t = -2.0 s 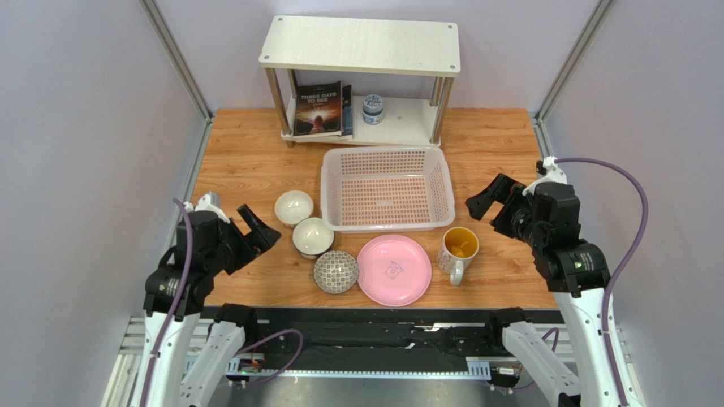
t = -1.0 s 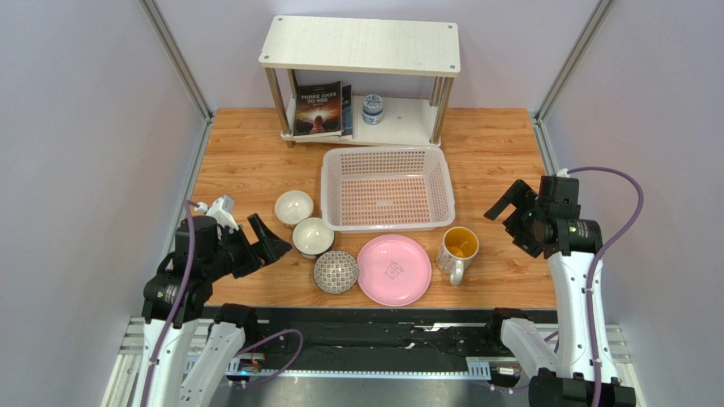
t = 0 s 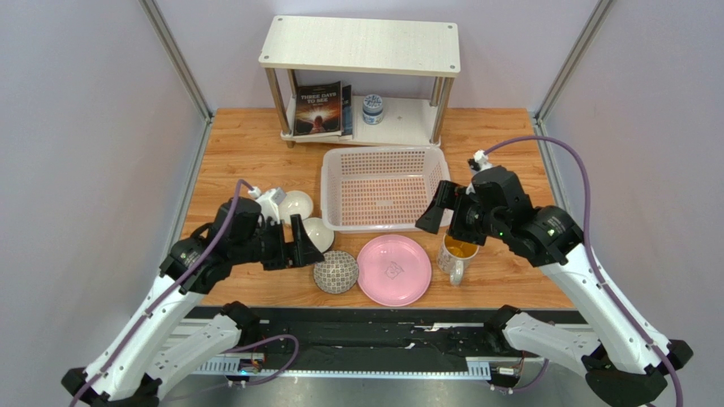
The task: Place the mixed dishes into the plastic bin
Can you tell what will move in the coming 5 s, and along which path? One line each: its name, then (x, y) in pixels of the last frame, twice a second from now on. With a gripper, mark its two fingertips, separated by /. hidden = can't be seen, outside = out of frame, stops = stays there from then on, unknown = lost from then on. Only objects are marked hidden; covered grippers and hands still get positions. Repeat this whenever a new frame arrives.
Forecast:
pink plate: (394, 270) (394, 270) (394, 270) (394, 270) (394, 270) (396, 268) (410, 278) (405, 272) (403, 272) (401, 276) (399, 278)
robot's left gripper: (301, 261)/(324, 258) (343, 301)/(368, 300) (366, 308)/(391, 300) (372, 309)/(394, 295) (367, 306)/(384, 294) (369, 300)/(385, 290) (376, 292)/(376, 292) (374, 289)/(374, 289) (370, 286)/(370, 286) (371, 291)/(371, 291) (369, 292)/(369, 292)
robot's right gripper: (419, 222)/(450, 230) (397, 247)/(429, 251) (407, 250)/(438, 256) (421, 250)/(452, 257) (427, 258)/(458, 266) (433, 264)/(464, 272) (431, 270)/(460, 280) (433, 286)/(461, 299) (423, 297)/(448, 313) (416, 300)/(427, 309) (409, 306)/(425, 319)

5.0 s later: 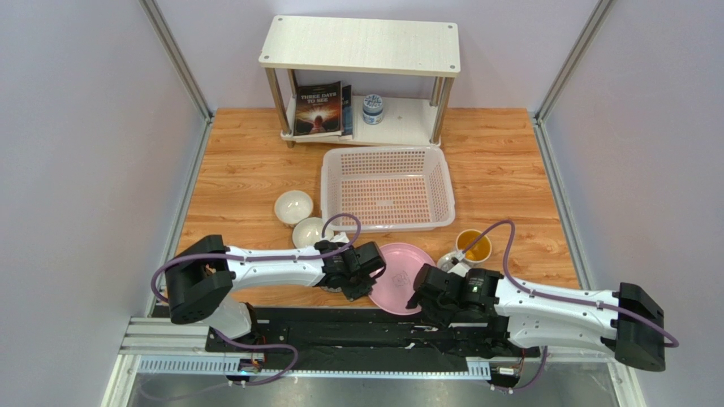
mug with yellow interior: (469, 250) (469, 250) (468, 250) (468, 249) (468, 249) (465, 241) stops
robot's left gripper: (369, 292)/(369, 292) (369, 292)/(369, 292) (369, 292)/(369, 292) (370, 291)/(370, 291) (370, 290)/(370, 290) (368, 289)/(368, 289) (370, 295)/(370, 295) (369, 294)/(369, 294) (369, 294)/(369, 294) (365, 295)/(365, 295) (371, 281)/(380, 280)
robot's right gripper: (408, 306)/(425, 320) (401, 302)/(418, 314) (408, 312)/(423, 325) (420, 312)/(433, 325) (428, 300)/(440, 315) (423, 294)/(438, 307) (415, 291)/(429, 303) (423, 293)/(438, 305) (422, 300)/(437, 311) (424, 303)/(424, 303) (436, 300)/(436, 301)

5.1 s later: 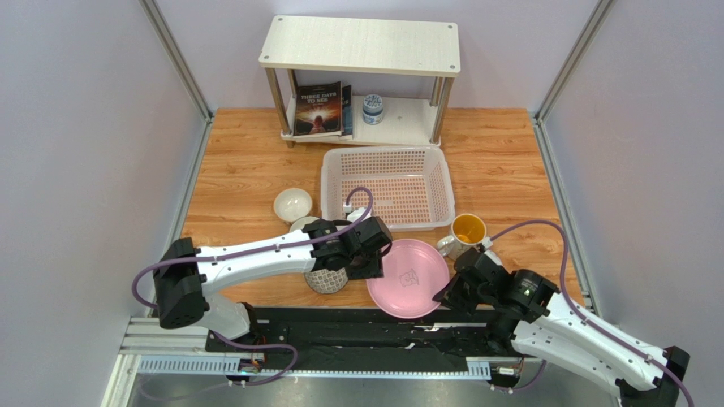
pink plate: (407, 278) (384, 238) (372, 174) (365, 176) (367, 196) stops
robot's left gripper: (370, 275)/(382, 274) (310, 245)/(330, 240) (280, 264)/(300, 258) (279, 269)/(298, 263) (282, 269)/(301, 263) (278, 270)/(299, 263) (278, 260)/(299, 251) (287, 251)/(306, 245) (294, 244)/(294, 244) (287, 246)/(287, 246) (279, 241)/(279, 241)
robot's right gripper: (436, 299)/(437, 299) (419, 259)/(419, 260) (404, 188)/(404, 189) (392, 193)/(393, 193) (393, 209)/(393, 210) (386, 201)/(404, 213) (402, 185)/(421, 199) (418, 205)/(435, 217) (418, 219)/(434, 230) (413, 230)/(429, 241) (370, 246)/(391, 252)

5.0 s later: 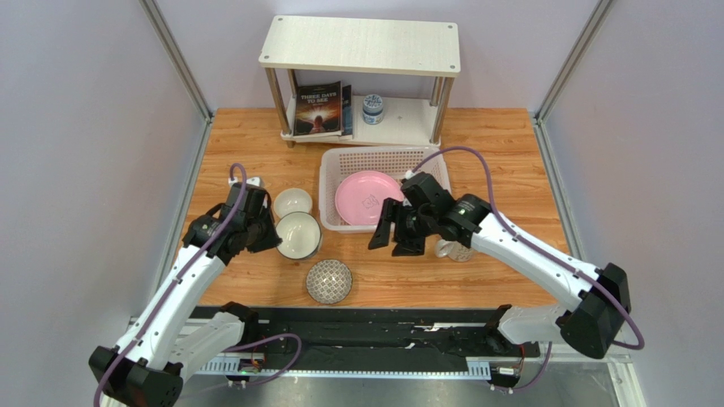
white bowl with dark exterior: (297, 235) (309, 244) (312, 245) (318, 242) (351, 208) (366, 188) (366, 194) stops
robot's left gripper: (279, 241)/(279, 241) (289, 249)/(289, 249) (293, 249)/(293, 249) (294, 250)/(294, 250) (270, 235)/(286, 231) (270, 244)/(285, 240) (271, 249)/(285, 245) (271, 249)/(285, 246) (271, 253)/(285, 249) (293, 271)/(308, 267) (313, 268)/(313, 268)
robot's right gripper: (370, 246)/(391, 252) (327, 237)/(349, 241) (323, 248)/(341, 250) (334, 252)/(335, 252) (371, 212)/(372, 213) (386, 186)/(387, 186) (386, 199)/(387, 199) (387, 205)/(388, 205) (382, 200)/(396, 203) (380, 171)/(400, 178) (377, 216)/(399, 220)

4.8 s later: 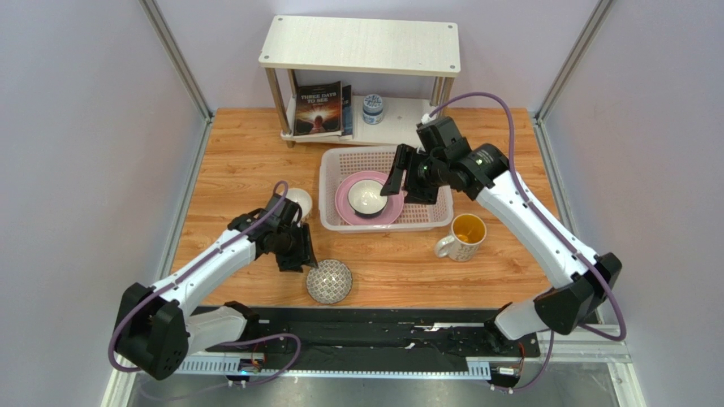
patterned bowl: (329, 282) (335, 279) (342, 280) (342, 280) (342, 279) (340, 277) (347, 258) (371, 196) (371, 174) (366, 190) (365, 194)
robot's left gripper: (303, 270)/(317, 266) (315, 273)/(315, 273) (315, 272)/(320, 271) (319, 278)/(326, 276) (321, 283)/(327, 282) (325, 283)/(325, 283) (315, 282)/(325, 280) (281, 260)/(298, 255) stops
robot's right gripper: (383, 192)/(404, 199) (366, 286)/(388, 286) (355, 285)/(377, 286) (357, 287)/(379, 288) (355, 286)/(377, 288) (354, 287)/(376, 288) (358, 284)/(359, 284) (366, 245)/(367, 245) (390, 175)/(391, 176) (386, 199)/(386, 199) (379, 200)/(383, 201)

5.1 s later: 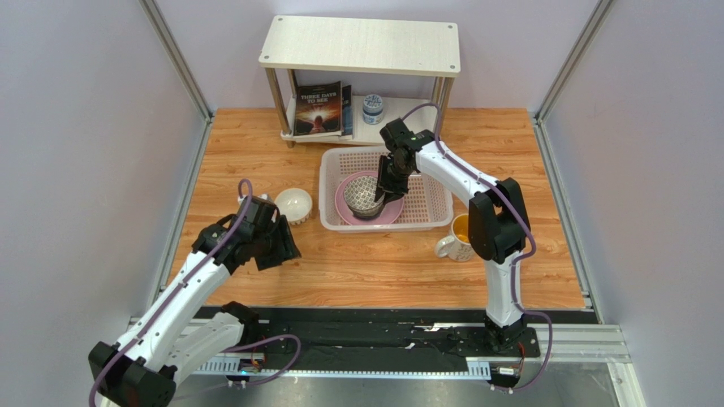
small white bowl: (293, 206) (293, 206) (293, 206) (295, 209) (305, 231) (324, 267) (342, 275) (348, 277) (350, 282) (355, 247) (370, 167)
robot's left gripper: (282, 262)/(300, 255) (279, 223)/(295, 215) (280, 223)/(294, 213) (286, 228)/(294, 223) (290, 241)/(290, 241) (308, 276)/(308, 276) (326, 283)/(326, 283) (332, 282)/(332, 282) (320, 284)/(331, 282) (293, 281)/(309, 276) (293, 282)/(308, 278)
robot's right gripper: (377, 199)/(385, 201) (374, 194)/(391, 199) (380, 181)/(398, 186) (388, 198)/(405, 203) (396, 214)/(413, 219) (386, 243)/(406, 249) (362, 281)/(381, 285) (351, 290)/(370, 293) (366, 295)/(368, 295) (372, 250)/(374, 250) (387, 178)/(389, 179)

